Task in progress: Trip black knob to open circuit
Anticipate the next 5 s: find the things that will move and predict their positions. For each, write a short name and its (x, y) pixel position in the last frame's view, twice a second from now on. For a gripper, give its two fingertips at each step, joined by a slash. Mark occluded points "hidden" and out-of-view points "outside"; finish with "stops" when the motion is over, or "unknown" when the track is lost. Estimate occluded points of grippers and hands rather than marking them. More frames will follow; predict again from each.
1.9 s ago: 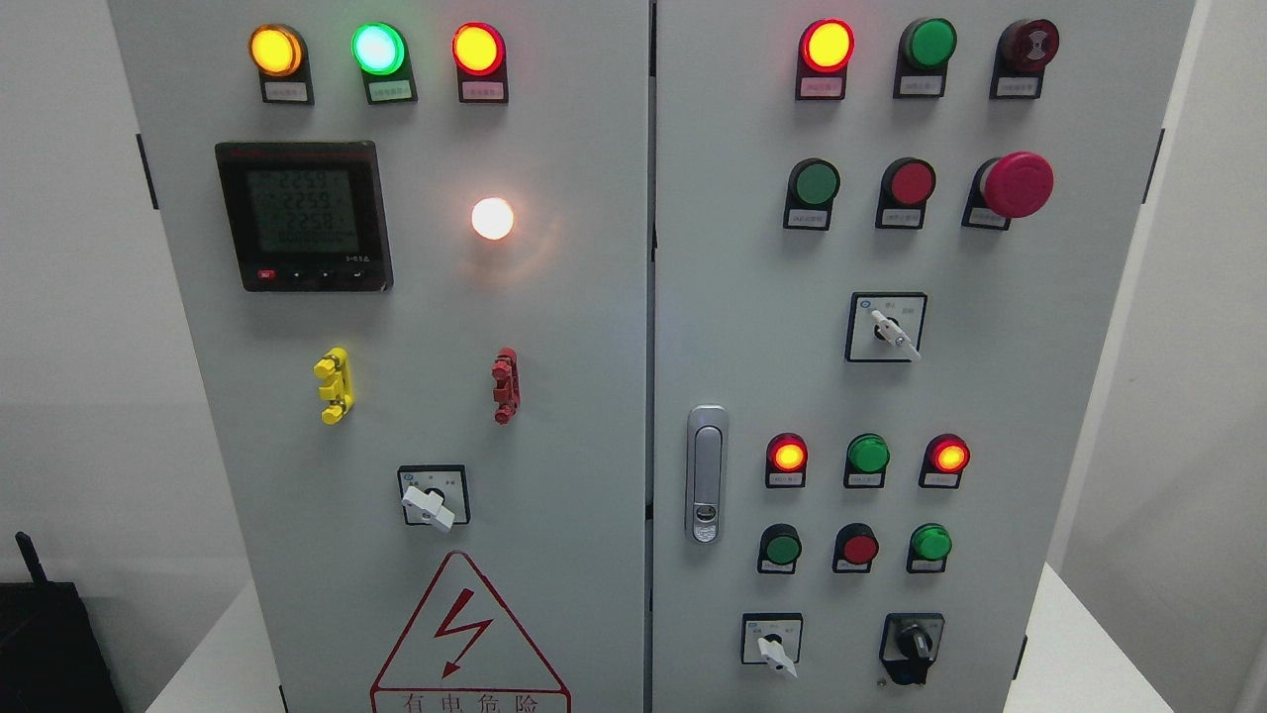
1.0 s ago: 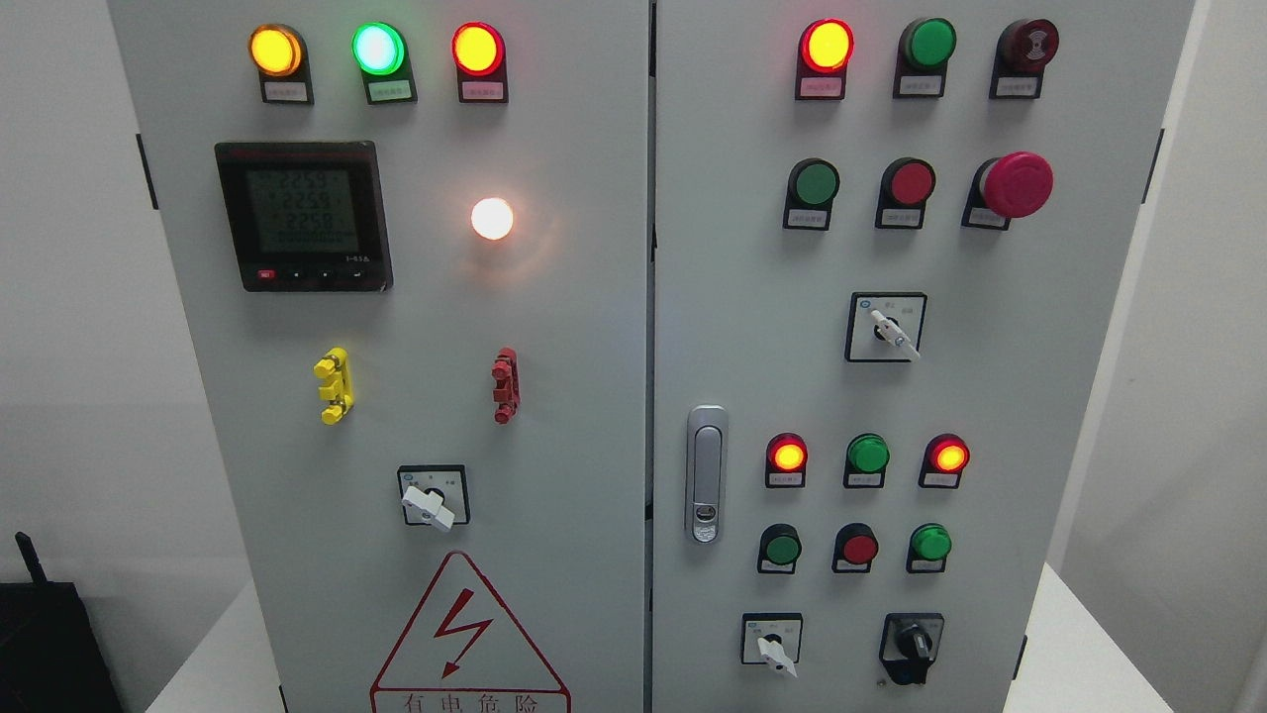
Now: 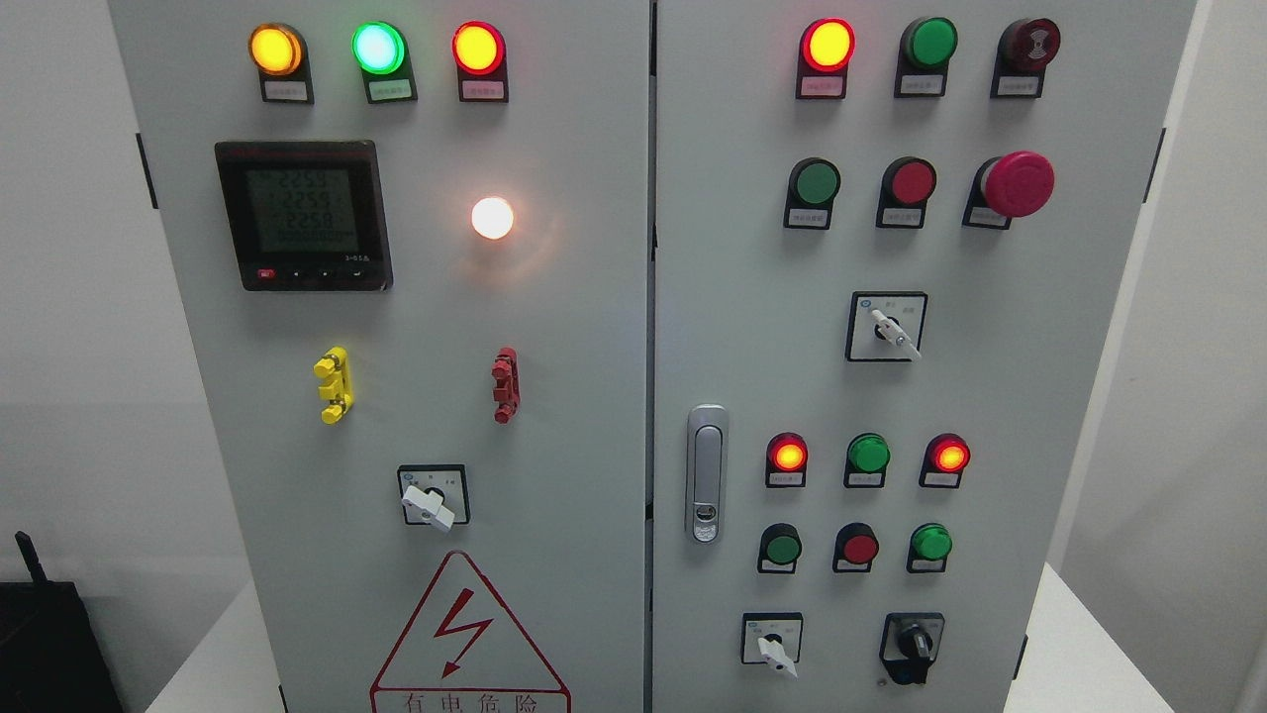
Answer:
robot gripper: outside outside outside outside outside (942, 697)/(952, 691) (938, 684)/(947, 678) (929, 670)/(939, 665) (918, 659)/(928, 655) (910, 654)/(923, 650) (905, 651)/(920, 647)

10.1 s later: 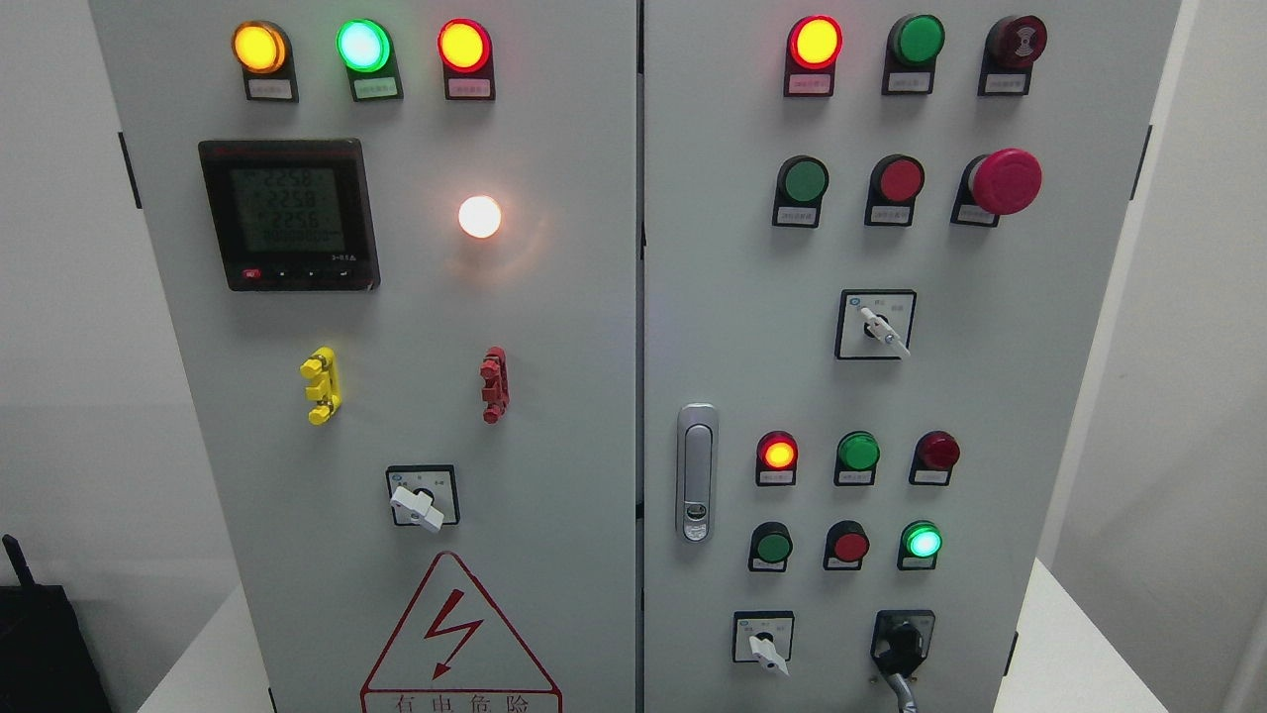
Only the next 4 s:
robot gripper: (893, 642)/(913, 646) (897, 643)/(915, 647) (902, 646)/(919, 649) (914, 656)/(928, 655) (933, 682)/(944, 678) outside outside outside outside

